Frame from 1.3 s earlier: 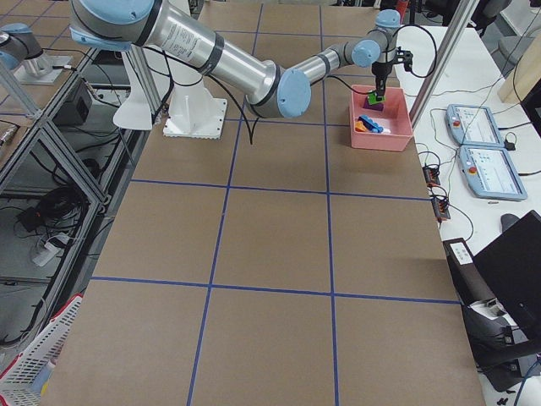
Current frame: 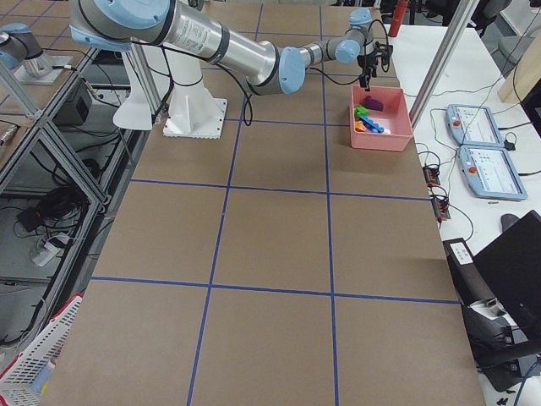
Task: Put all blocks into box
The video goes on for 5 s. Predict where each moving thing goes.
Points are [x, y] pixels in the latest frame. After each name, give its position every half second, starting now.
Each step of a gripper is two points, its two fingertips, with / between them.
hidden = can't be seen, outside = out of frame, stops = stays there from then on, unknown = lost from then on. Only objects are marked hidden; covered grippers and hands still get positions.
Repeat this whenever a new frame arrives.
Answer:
robot's right gripper: [374, 78]/[368, 91] [373, 77]/[369, 90] [370, 87]/[369, 102] [365, 129]/[368, 147] [339, 187]/[346, 209] [301, 236]/[306, 263] [260, 257]/[261, 287] stops

